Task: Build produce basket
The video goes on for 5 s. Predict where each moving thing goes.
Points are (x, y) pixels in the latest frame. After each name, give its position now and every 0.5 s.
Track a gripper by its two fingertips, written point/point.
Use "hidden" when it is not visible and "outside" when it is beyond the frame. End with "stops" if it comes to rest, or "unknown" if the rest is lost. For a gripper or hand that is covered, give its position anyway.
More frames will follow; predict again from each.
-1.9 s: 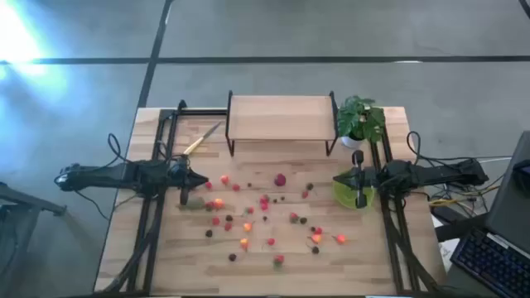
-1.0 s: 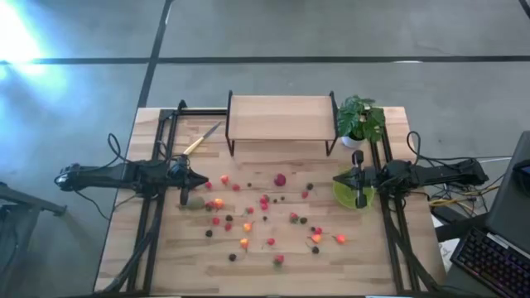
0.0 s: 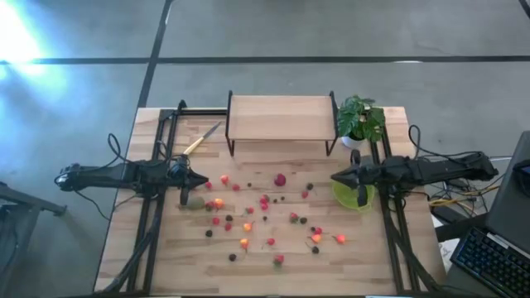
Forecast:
green colander: (354, 190) (354, 190) (354, 190) (354, 190) (354, 190) (354, 190) (354, 190) (354, 190) (340, 188) (316, 158) (308, 135)
robot's right gripper: (331, 177)/(331, 177) (337, 176)/(337, 176) (348, 189)/(349, 189) (343, 201)/(343, 201) (343, 206)/(347, 201) (338, 209)/(345, 200) (340, 208)/(344, 202) (342, 205)/(343, 205) (329, 205)/(329, 205) (310, 186)/(310, 186) (307, 144)/(307, 143)

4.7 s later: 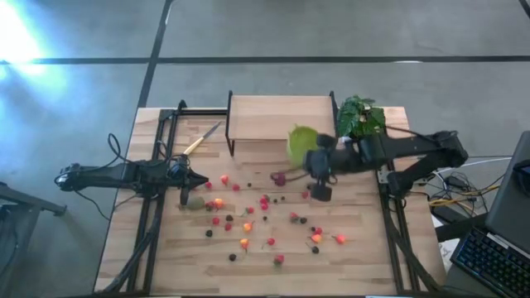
green colander: (306, 147) (309, 127) (311, 108) stops
robot's right gripper: (305, 168)/(305, 167) (310, 136)/(310, 135) (313, 125)/(313, 125) (309, 125)/(309, 125) (312, 126)/(312, 125) (313, 127)/(312, 120) (316, 132)/(315, 121) (322, 159)/(322, 150) (334, 195)/(335, 191) (349, 220)/(350, 215) (346, 239)/(348, 227)

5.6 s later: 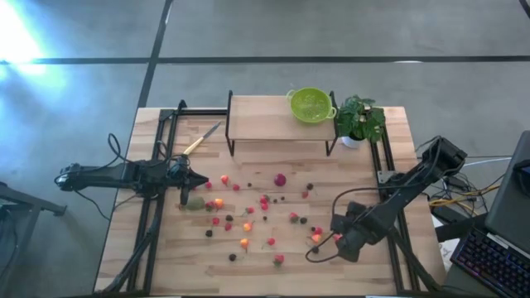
red-yellow cherry: (339, 238) (339, 238) (339, 238) (340, 238) (339, 236) (333, 219) (319, 180) (306, 130) hidden hidden hidden
robot's right gripper: (341, 242)/(345, 228) (340, 242)/(343, 229) (340, 241)/(343, 230) (341, 239)/(343, 232) (342, 239)/(342, 232) (332, 225)/(332, 219) (315, 183)/(317, 177) (302, 133)/(305, 127) (307, 112)/(311, 107) (308, 108)/(312, 104) (309, 110)/(314, 104)

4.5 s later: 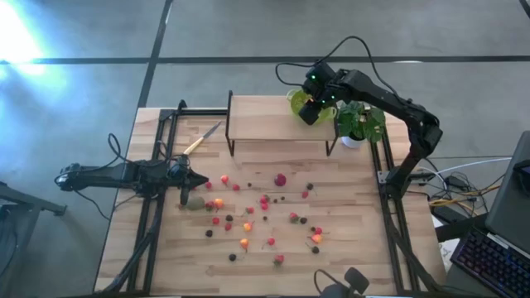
robot's right gripper: (308, 108)/(312, 104) (309, 110)/(314, 104) (311, 109)/(318, 101) (311, 132)/(315, 125) (318, 166)/(319, 161) (315, 177)/(317, 172) (310, 186)/(312, 179) (309, 189)/(310, 180) (308, 190)/(310, 182) stops

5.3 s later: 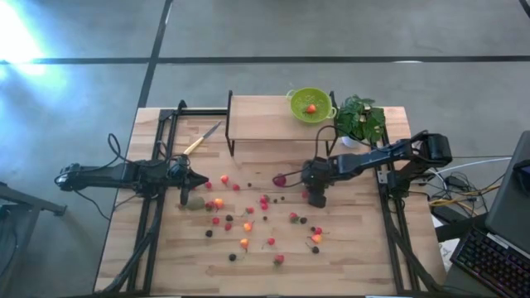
blackberry: (310, 186) hidden hidden hidden hidden (305, 109) stops
robot's right gripper: (307, 191)/(308, 185) (295, 179)/(295, 173) (293, 145)/(294, 138) (306, 109)/(309, 104) (309, 106)/(313, 101) (310, 107)/(315, 100) (309, 113)/(312, 107) (307, 162)/(309, 158) (313, 187)/(313, 184) (306, 197)/(307, 189) (302, 199)/(304, 188)

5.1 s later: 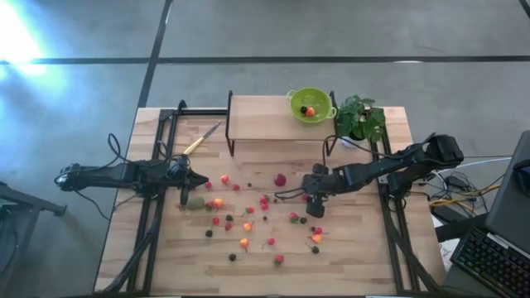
small red cherry: (305, 196) (305, 196) (305, 196) (306, 196) (306, 196) (304, 193) (298, 180) (297, 150) (304, 117) hidden hidden
robot's right gripper: (302, 199)/(304, 189) (303, 196)/(305, 186) (302, 197)/(305, 186) (303, 198)/(305, 188) (302, 197)/(304, 190) (303, 196)/(304, 192) (295, 192)/(296, 188) (293, 151)/(294, 146) (304, 109)/(307, 105) (307, 108)/(311, 103) (308, 106)/(315, 99)

